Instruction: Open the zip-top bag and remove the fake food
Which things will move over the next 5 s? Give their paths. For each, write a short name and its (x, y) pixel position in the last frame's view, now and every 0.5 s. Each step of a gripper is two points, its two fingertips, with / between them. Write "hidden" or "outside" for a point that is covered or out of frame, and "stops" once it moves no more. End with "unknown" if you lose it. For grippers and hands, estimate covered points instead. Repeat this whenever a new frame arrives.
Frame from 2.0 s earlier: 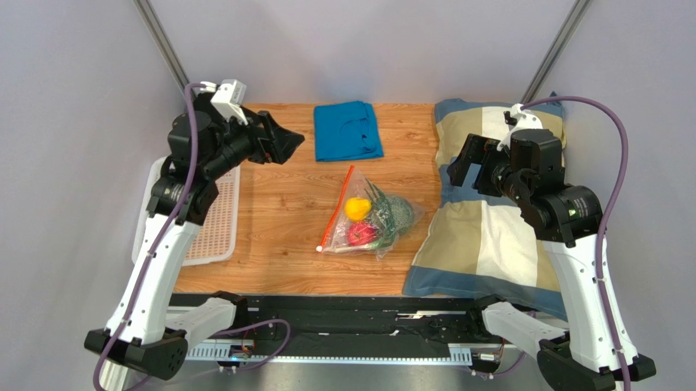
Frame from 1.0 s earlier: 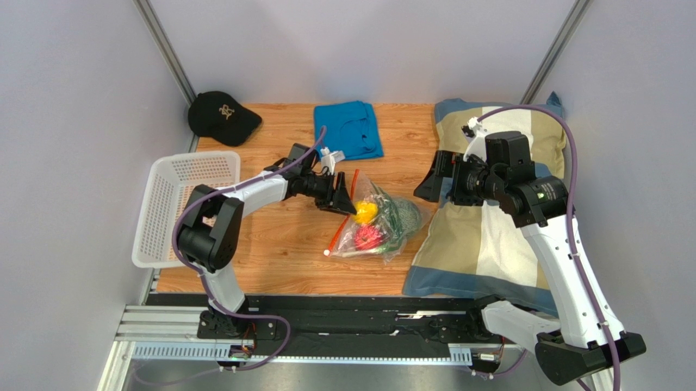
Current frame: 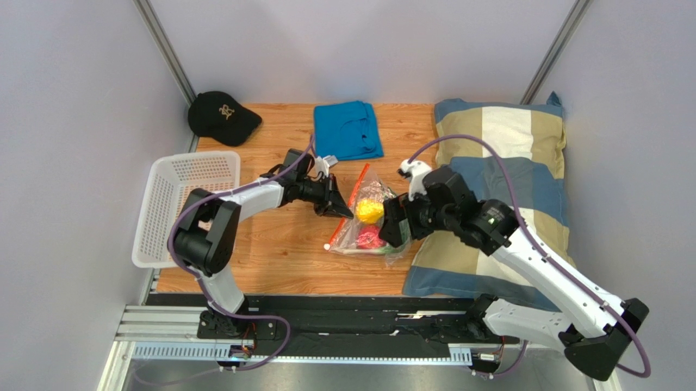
clear zip-top bag: (371, 218) (326, 217) (329, 226) (331, 229) (334, 233) stops
yellow fake lemon: (370, 211) (323, 217) (325, 224) (325, 224) hidden hidden hidden hidden hidden hidden hidden
red fake tomato: (370, 238) (329, 242) (338, 249) (343, 247) (346, 243) stops
green fake melon: (397, 220) (315, 226) (318, 234) (319, 234) (321, 233) stops
fake green onion: (387, 228) (311, 232) (317, 241) (320, 243) (322, 243) (324, 242) stops
robot's left gripper: (353, 216)/(353, 216) (343, 201)/(343, 201) (339, 202)/(339, 202) (337, 209)/(338, 206) (351, 222)/(357, 212) (356, 225)/(366, 210) (361, 220)/(366, 213) (363, 225)/(370, 215) (364, 223)/(368, 216) stops
robot's right gripper: (380, 235)/(408, 221) (355, 255)/(376, 227) (351, 243)/(366, 226) (358, 231)/(359, 230) (362, 227)/(362, 227) (363, 229)/(363, 229) (363, 228)/(363, 228) (363, 228)/(363, 227) (364, 226)/(364, 226) (364, 224)/(364, 224) (367, 221)/(369, 219)

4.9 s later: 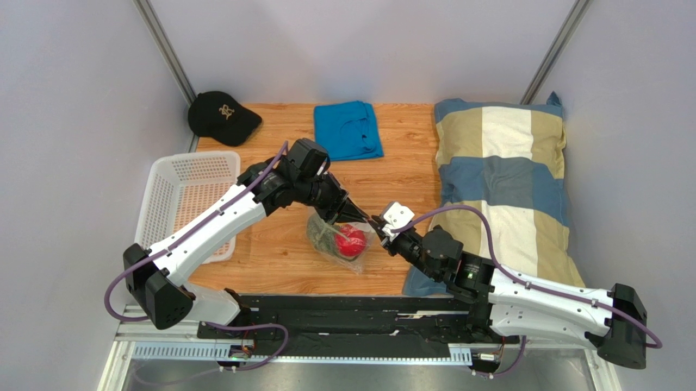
clear zip-top bag: (338, 236) (338, 235) (350, 239) (353, 234) (357, 230) (367, 220) (373, 225) stops
yellow fake lemon: hidden (339, 224) (350, 225) (358, 216) (355, 220) (373, 217) (384, 221) stops
red fake tomato: (350, 242) (348, 241) (362, 249) (365, 251) (372, 249) stops
green fake melon: (325, 231) (324, 230) (339, 239) (341, 238) (343, 235) (357, 220) stops
fake green onion: (327, 240) (326, 239) (339, 244) (342, 245) (345, 243) (355, 230) (360, 233) stops
robot's left gripper: (367, 218)/(367, 218) (369, 216)/(369, 216) (363, 209)/(363, 209) (346, 204)/(346, 204) (311, 180)/(311, 180) (315, 156)/(315, 156) (352, 196)/(360, 193) (367, 203)/(372, 202) (370, 202)/(377, 201) (376, 203)/(380, 202) (378, 204)/(378, 204)
robot's right gripper: (368, 221)/(371, 218) (363, 222)/(363, 222) (373, 222)/(373, 222) (378, 225)/(378, 225) (386, 225)/(386, 225) (386, 231)/(392, 225) (390, 234)/(390, 234) (391, 230)/(391, 230) (393, 230)/(393, 230) (389, 230)/(391, 229) (376, 219)/(396, 208)

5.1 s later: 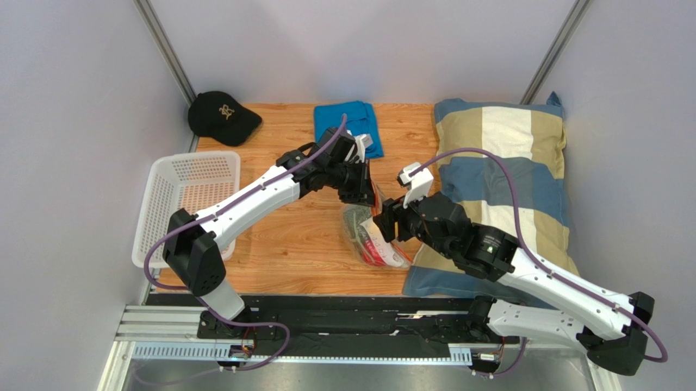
clear zip-top bag: (373, 228) (375, 229) (375, 226) (378, 224) (378, 228) (385, 210) (392, 212) (385, 219) (385, 219) (389, 221) (394, 225)
yellow fake lemon: (382, 223) hidden hidden (388, 218) (387, 223) (393, 211) (389, 215) (372, 222) (371, 224) (372, 227) (375, 231)
red fake tomato: (375, 252) (380, 251) (380, 248) (384, 246) (381, 250) (388, 231) (398, 234) (393, 233) (393, 232) (394, 235) (397, 240)
green fake melon: (361, 222) (366, 221) (361, 222) (358, 222) (358, 225) (378, 201) (397, 203) (400, 211) (400, 212) (404, 214) (407, 218)
fake green onion: (360, 236) (364, 236) (363, 235) (364, 235) (362, 238) (375, 223) (407, 232) (408, 236) (408, 236) (412, 238) (416, 242)
robot's left gripper: (378, 205)/(378, 205) (377, 208)/(377, 208) (376, 209)/(376, 209) (371, 212)/(371, 212) (374, 217)/(374, 217) (375, 197)/(375, 197) (349, 204)/(354, 205) (379, 205)/(380, 205) (369, 214)/(377, 218) (374, 211)/(384, 221) (379, 214)/(391, 227)
robot's right gripper: (375, 218)/(394, 208) (371, 220)/(386, 214) (378, 217)/(380, 217) (410, 205)/(410, 205) (394, 214)/(402, 211) (407, 204)/(407, 204) (392, 206)/(392, 206) (380, 204)/(380, 204) (381, 204)/(381, 204) (385, 208)/(385, 208) (392, 213)/(392, 213)

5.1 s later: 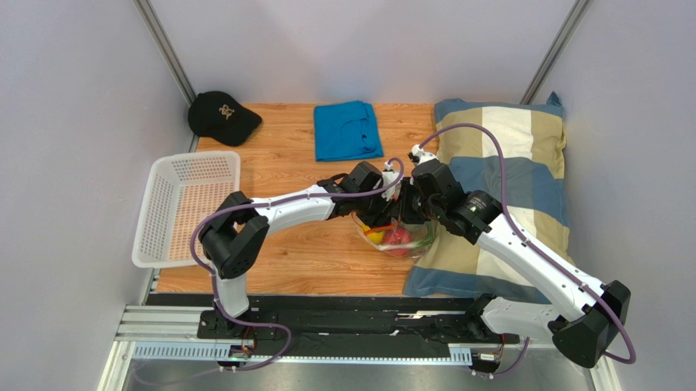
clear zip-top bag: (395, 226) (389, 223) (389, 218) (388, 222) (384, 228) (385, 231) (382, 231) stops
yellow fake lemon: (375, 231) (370, 230) (374, 231) (372, 235) (367, 240) (365, 243) (364, 245) (362, 247) (362, 247) (364, 247) (360, 242)
red fake tomato: (398, 241) (388, 240) (390, 234) (391, 239) (389, 246) (389, 249) (386, 248) stops
green fake melon: (408, 218) (396, 215) (395, 212) (394, 214) (394, 219) (395, 222) (392, 222) (386, 224) (386, 225) (387, 225) (384, 219)
fake green onion: (416, 242) (408, 240) (406, 233) (408, 235) (406, 240) (406, 244) (401, 244) stops
robot's left gripper: (379, 218)/(389, 228) (379, 220)/(381, 221) (385, 218)/(390, 220) (381, 227)/(385, 229) (374, 234)/(378, 237) (374, 236)/(383, 241) (373, 238)/(379, 241) (370, 236)/(376, 240) (367, 236)/(382, 247) (371, 238)/(379, 244) (374, 238)/(374, 238)

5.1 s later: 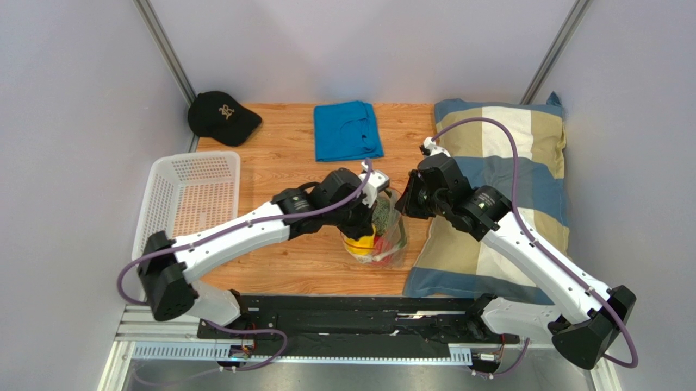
yellow fake lemon: (359, 241) (324, 210) (241, 205) (220, 237) (224, 238) (227, 229) hidden hidden hidden hidden hidden
red fake tomato: (381, 249) (380, 250) (381, 250) (382, 250) (383, 250) (383, 250) (383, 249) (386, 248) (391, 246) stops
green fake melon: (383, 217) (379, 219) (378, 219) (378, 219) (378, 219) (378, 219) (378, 219) (381, 220) (387, 221) (397, 223) (400, 224)
fake green onion: (396, 241) (387, 240) (381, 239) (381, 239) (381, 239) (381, 239) (381, 239) (384, 239) (392, 240) (407, 241) (410, 241)
robot's left gripper: (371, 231)/(371, 231) (353, 194)/(353, 194) (219, 192)/(219, 192) (205, 225)/(205, 225) (206, 245)/(224, 224) (237, 223)/(258, 206) (344, 215)/(354, 214) (392, 216)/(395, 217) (386, 233)/(395, 237) (382, 251)/(392, 258) (388, 253)/(397, 258)

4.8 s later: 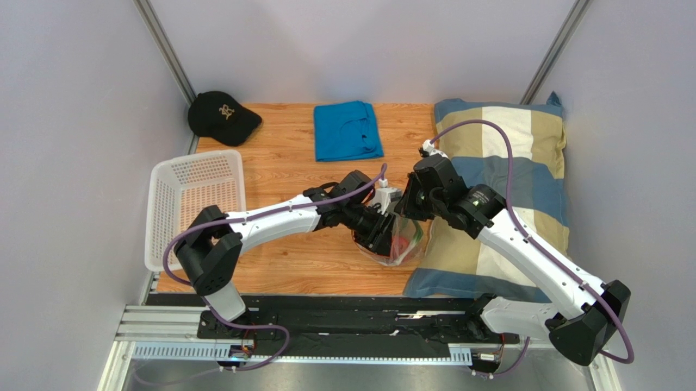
red fake tomato: (397, 245) (396, 247) (396, 247) (392, 249) (390, 245) (390, 244) (388, 237) (380, 224) (369, 193) (254, 196) (229, 223)
green fake melon: (399, 224) (401, 224) (402, 224) (396, 220) (399, 218) (403, 217) (402, 218) (395, 218) (389, 216) stops
fake green onion: (409, 241) (411, 241) (412, 242) (409, 244) (408, 245) (409, 248) (406, 246) (396, 241) (391, 239) stops
robot's left gripper: (386, 255)/(394, 259) (394, 254)/(398, 256) (390, 255)/(394, 257) (385, 241)/(386, 242) (380, 239)/(398, 247) (386, 246)/(404, 255) (378, 236)/(395, 246) (371, 215)/(391, 226) (358, 194)/(379, 204) (235, 204)/(256, 193) (220, 231)/(237, 215)
robot's right gripper: (397, 208)/(397, 208) (398, 208)/(398, 208) (402, 213)/(402, 213) (400, 215)/(400, 215) (399, 212)/(399, 212) (412, 224)/(412, 225) (416, 226)/(416, 226) (405, 207)/(406, 207) (409, 213)/(409, 213) (403, 214)/(404, 214) (397, 210)/(397, 210)

